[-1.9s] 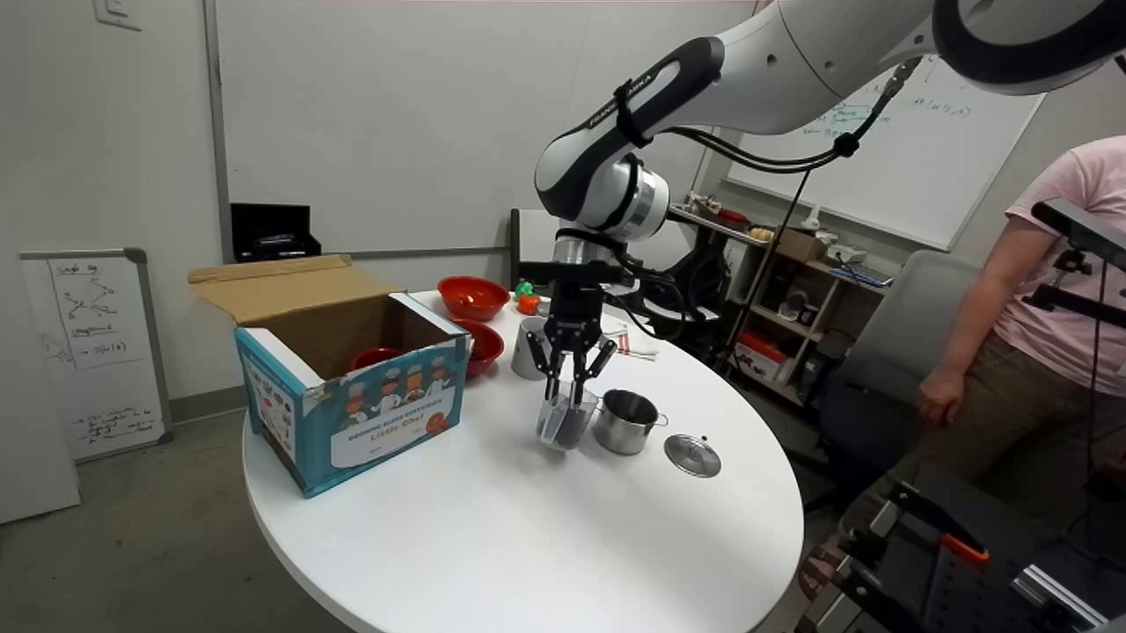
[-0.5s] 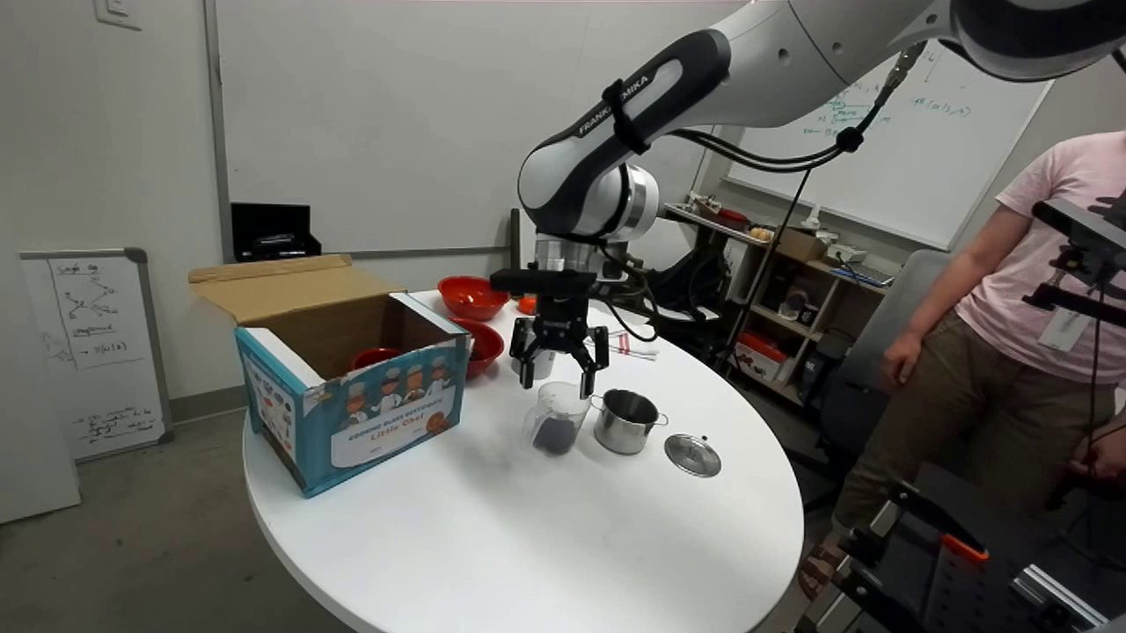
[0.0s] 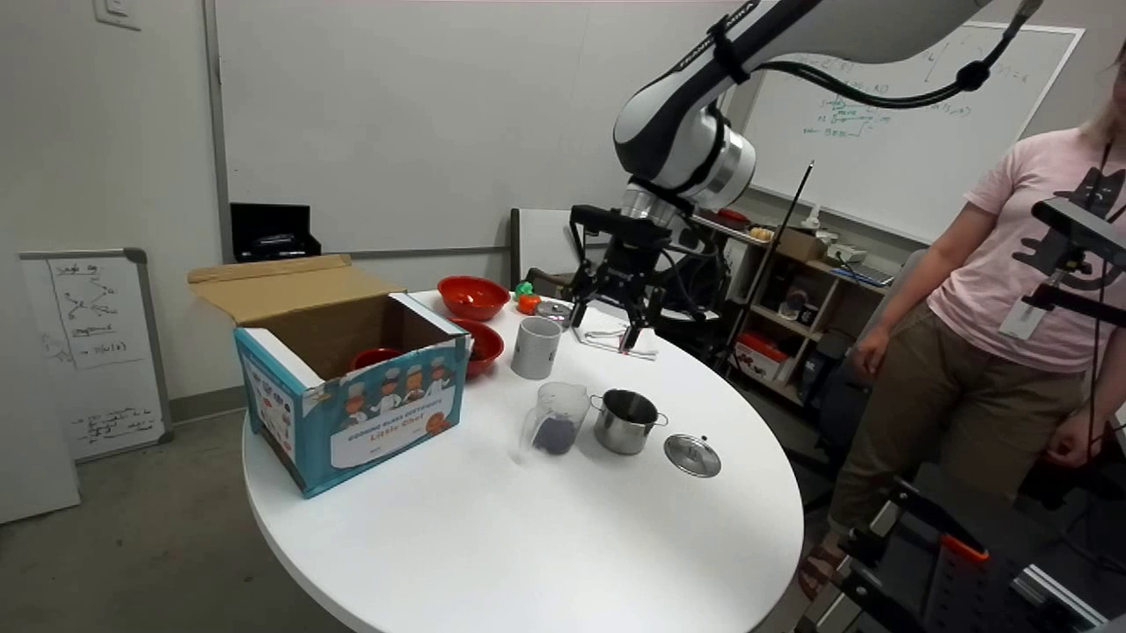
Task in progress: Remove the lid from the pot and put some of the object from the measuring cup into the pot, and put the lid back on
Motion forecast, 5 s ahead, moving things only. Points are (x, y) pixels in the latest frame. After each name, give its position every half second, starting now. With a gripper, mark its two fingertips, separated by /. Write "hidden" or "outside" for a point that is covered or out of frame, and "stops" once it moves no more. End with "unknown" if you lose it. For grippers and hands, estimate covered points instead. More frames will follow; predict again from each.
gripper: (621, 353)/(575, 331) (682, 378)/(648, 349) (728, 411)/(705, 379) (752, 427)/(737, 398) (728, 424)/(734, 398) (717, 437)/(743, 415) (719, 443)/(757, 434) (711, 443)/(752, 438) (711, 441)/(753, 440) (699, 441)/(741, 441) (690, 442)/(731, 441)

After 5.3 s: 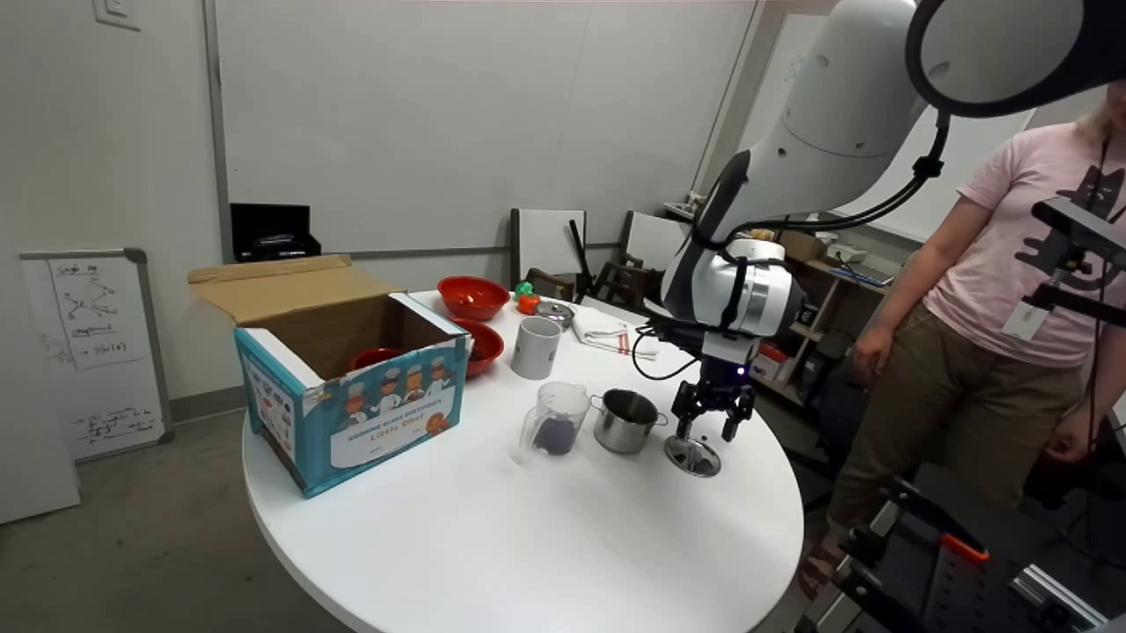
round metal lid: (693, 455) (693, 455) (700, 454) (705, 437) (716, 403) (690, 375) (674, 381) (659, 389) (644, 397) stops
gripper: (685, 443)/(726, 441) (689, 452)/(718, 450) (699, 453)/(704, 453) (704, 436)/(704, 436) (715, 401)/(716, 401) (690, 373)/(690, 372) (672, 361)/(672, 361) (656, 380)/(656, 379) (643, 394)/(643, 394) stops

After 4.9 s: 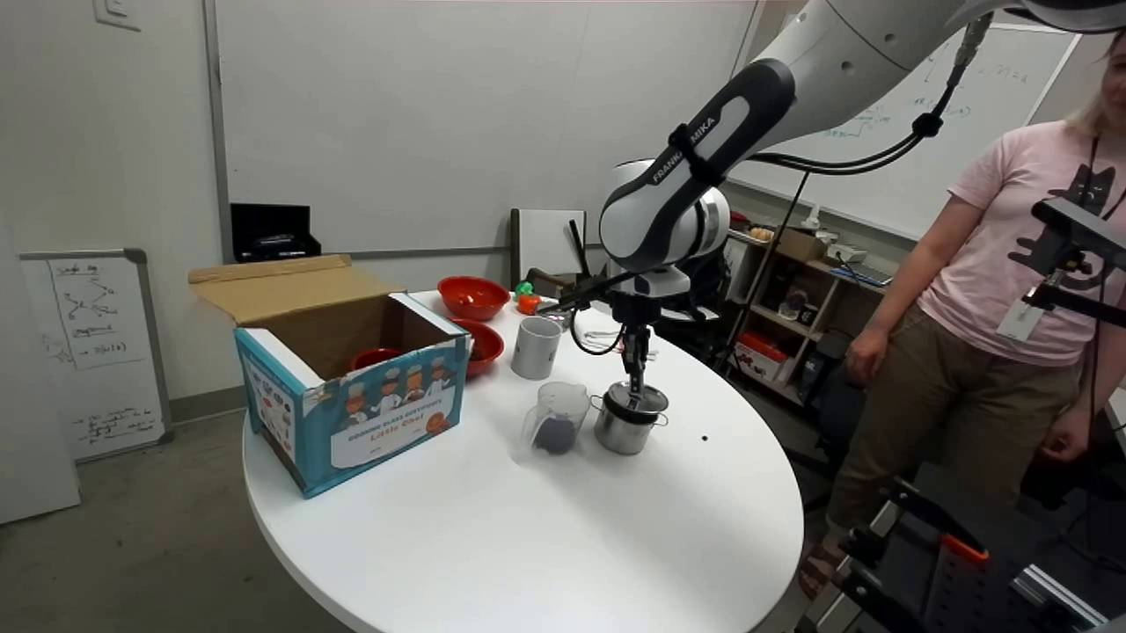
round metal lid: (637, 397) (627, 396) (626, 397) (626, 399) (639, 410) (655, 415) stops
gripper: (637, 394)/(637, 393) (627, 393)/(627, 392) (624, 392)/(625, 391) (625, 395)/(625, 394) (636, 404)/(636, 404) (654, 412)/(655, 411) (659, 412)/(659, 412) (655, 412)/(655, 411) (651, 408)/(651, 408) stops

